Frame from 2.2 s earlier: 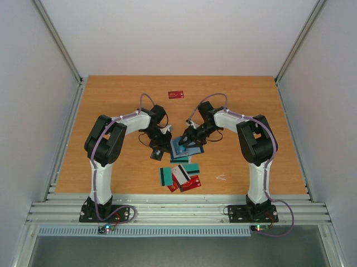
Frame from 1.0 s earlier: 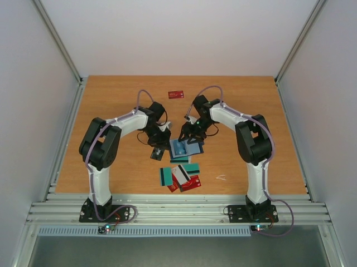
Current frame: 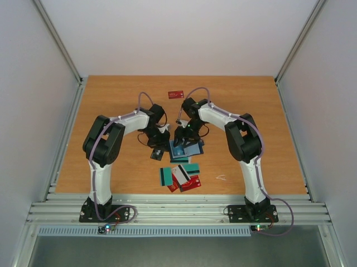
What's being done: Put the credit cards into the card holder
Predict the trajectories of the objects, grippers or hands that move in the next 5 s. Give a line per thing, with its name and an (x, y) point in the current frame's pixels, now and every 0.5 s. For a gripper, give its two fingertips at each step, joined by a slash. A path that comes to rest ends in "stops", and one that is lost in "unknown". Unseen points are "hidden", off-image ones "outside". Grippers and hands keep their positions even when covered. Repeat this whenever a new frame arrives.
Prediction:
robot's left gripper: (169, 151)/(169, 151) (169, 150)/(170, 149) (165, 150)/(171, 148) (168, 149)/(174, 146) (169, 149)/(174, 146) (171, 148)/(176, 145) (173, 144)/(178, 141) (169, 142)/(175, 139) (166, 150)/(175, 147) (168, 151)/(177, 147) (170, 150)/(178, 145)
robot's right gripper: (174, 147)/(183, 147) (181, 140)/(191, 140) (192, 142)/(200, 143) (185, 143)/(189, 144) (184, 146)/(188, 147) (182, 148)/(186, 149) (181, 147)/(185, 149) (179, 147)/(183, 148) (178, 148)/(182, 150) stops

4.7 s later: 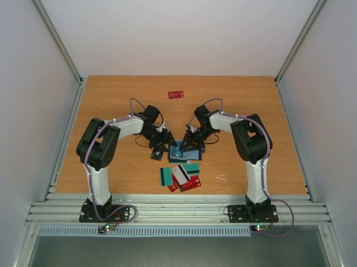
robot's left gripper: (169, 151)/(177, 146) (174, 146)/(181, 141) (174, 140)/(182, 135) (161, 149)/(174, 146) (165, 147)/(176, 143) (170, 146)/(179, 142) (166, 145)/(175, 143) (168, 133)/(178, 133) (170, 135)/(179, 135) (164, 141)/(174, 140) (160, 143)/(170, 142)
robot's right gripper: (180, 150)/(183, 151) (180, 150)/(183, 152) (178, 151)/(181, 153) (178, 151)/(181, 153) (177, 151)/(180, 153) (177, 151)/(180, 153) (178, 151)/(181, 153) (186, 158)/(190, 160) (192, 163)/(195, 164) (199, 150)/(203, 152) (193, 146)/(196, 148)

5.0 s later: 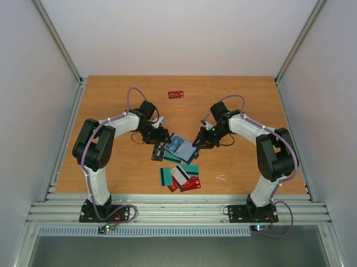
dark blue card holder: (181, 148) (181, 148) (181, 148) (182, 147) (184, 148) (186, 150) stops
robot's left gripper: (160, 143)/(170, 142) (161, 147)/(171, 145) (162, 147)/(172, 145) (165, 146)/(175, 143) (173, 148)/(183, 147) (180, 145)/(190, 146) (183, 147)/(192, 148) (187, 150)/(194, 150) (188, 153)/(190, 153) stops
robot's right gripper: (193, 146)/(196, 148) (189, 150)/(192, 152) (190, 151)/(192, 152) (189, 151)/(192, 152) (189, 151)/(192, 152) (189, 151)/(192, 152) (194, 146)/(197, 147) (198, 149)/(201, 151) (199, 153)/(202, 155) (198, 154)/(200, 155) (196, 152)/(198, 154)

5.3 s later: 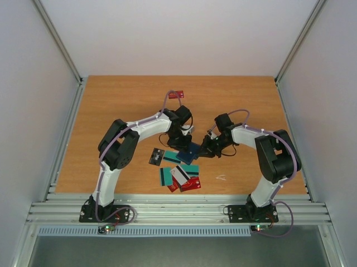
dark blue card holder: (189, 153) (187, 152) (186, 151) (185, 152) (184, 152) (183, 153) (182, 153) (180, 154) (175, 154) stops
robot's left gripper: (186, 152)/(188, 152) (186, 151)/(188, 151) (186, 151)/(187, 151) (185, 151)/(186, 151) (185, 152)/(186, 152) (185, 152)/(186, 152) (186, 151)/(187, 151) (183, 151)/(184, 151) (177, 152)/(178, 152) (171, 149)/(174, 149) (169, 155)/(171, 155)
robot's right gripper: (196, 153)/(199, 155) (195, 152)/(200, 155) (192, 148)/(197, 151) (189, 146)/(194, 150) (188, 152)/(192, 155) (184, 158)/(188, 162) (180, 164)/(184, 167) (179, 163)/(184, 165) (181, 158)/(187, 160) (182, 166)/(186, 167) (178, 162)/(183, 163)

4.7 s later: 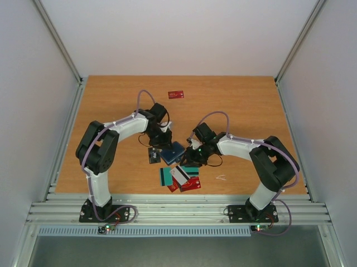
robot's left gripper: (170, 149)/(172, 148) (170, 158)/(172, 158) (170, 158)/(171, 158) (170, 158)/(171, 158) (170, 158)/(171, 158) (167, 157)/(172, 157) (171, 157)/(175, 157) (174, 155)/(174, 155) (176, 152)/(176, 152) (175, 149)/(175, 149) (172, 150)/(172, 150)
robot's right gripper: (180, 165)/(185, 166) (178, 162)/(182, 163) (175, 158)/(179, 159) (174, 155)/(177, 156) (173, 154)/(177, 155) (172, 154)/(176, 154) (172, 151)/(176, 152) (173, 150)/(177, 151) (174, 139)/(177, 140) (175, 144)/(178, 145) (174, 144)/(178, 145)

